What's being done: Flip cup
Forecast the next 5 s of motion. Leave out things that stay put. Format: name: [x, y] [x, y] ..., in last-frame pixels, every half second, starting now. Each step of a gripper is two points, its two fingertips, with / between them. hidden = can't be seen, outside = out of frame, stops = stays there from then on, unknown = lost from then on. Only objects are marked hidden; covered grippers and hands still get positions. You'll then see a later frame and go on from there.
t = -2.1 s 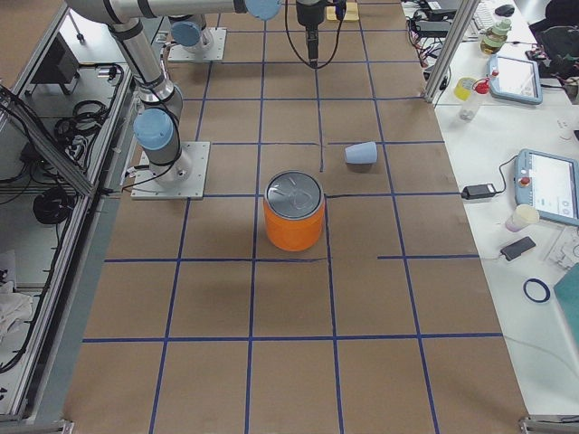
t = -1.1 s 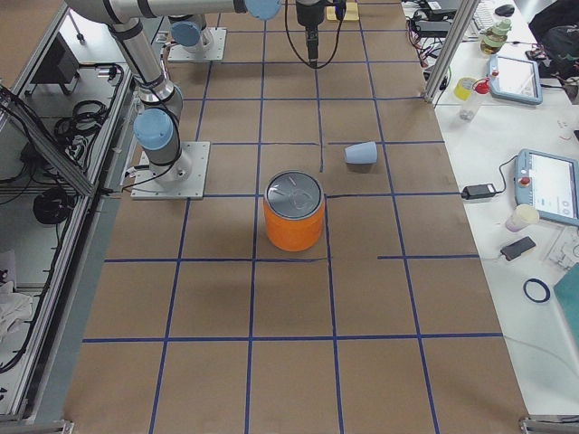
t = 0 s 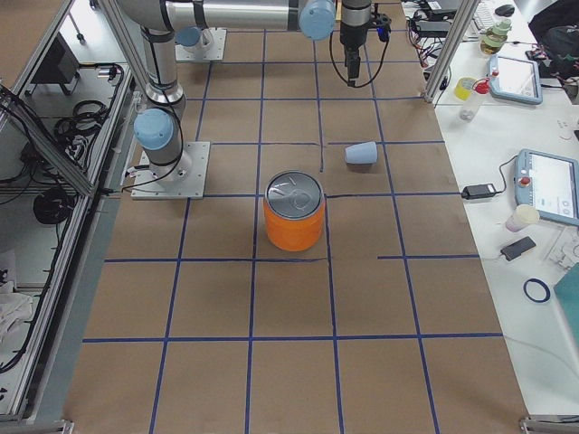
light blue cup: [361, 154] [361, 154] [361, 154] [359, 144] [356, 126] [352, 108] [346, 94] [339, 85] [332, 82] stops
robot's right gripper: [349, 69]/[352, 86] [368, 113]/[374, 131] [367, 138]/[373, 156] [363, 147]/[369, 164] [363, 147]/[369, 162] [359, 113]/[370, 126] [338, 81]/[354, 87] [330, 81]/[347, 79] [324, 83]/[340, 79] [320, 86]/[337, 81] [320, 79]/[340, 73]

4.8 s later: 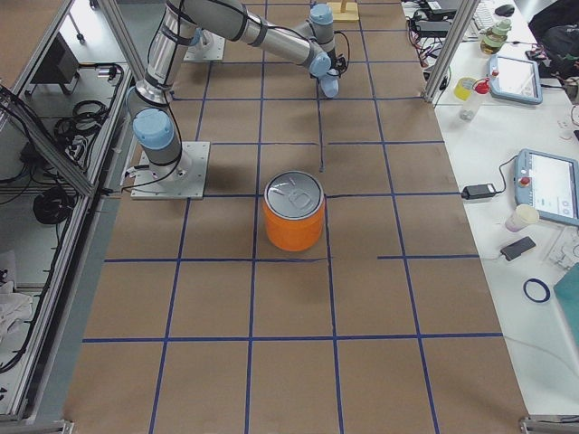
light blue cup: [328, 82] [328, 82] [328, 82] [328, 82] [328, 82] [328, 82] [328, 82] [328, 82] [330, 81] [332, 76] [336, 64]
robot's left gripper: outside outside outside outside [326, 28]/[328, 25] [329, 53]/[333, 46] [325, 71]/[330, 63] [328, 76]/[335, 68] [331, 78]/[335, 75] [336, 73]/[337, 72] [340, 62]/[340, 62]
robot's right gripper: [319, 83]/[339, 78] [321, 69]/[341, 64] [317, 57]/[341, 55] [310, 57]/[335, 63] [312, 50]/[326, 64] [308, 46]/[310, 64] [306, 46]/[306, 64] stops

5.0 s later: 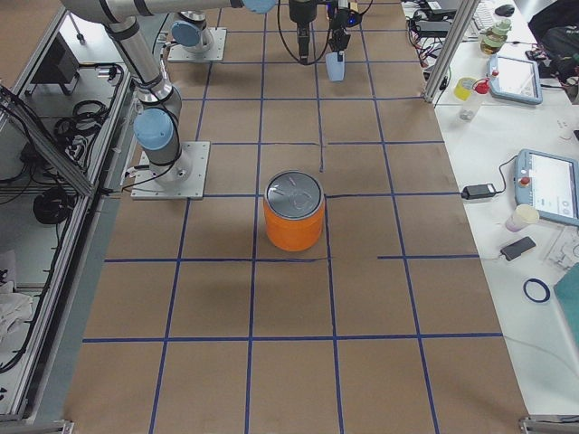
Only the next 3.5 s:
light blue cup: [336, 66] [341, 50] [346, 33] [350, 28] [352, 33] stops
robot's left gripper: [340, 63]/[340, 63] [336, 48]/[336, 48] [343, 29]/[343, 29] [353, 33]/[353, 34] [351, 38]/[351, 38] [350, 35]/[349, 40] [349, 26]/[347, 36] [337, 5]/[336, 15]

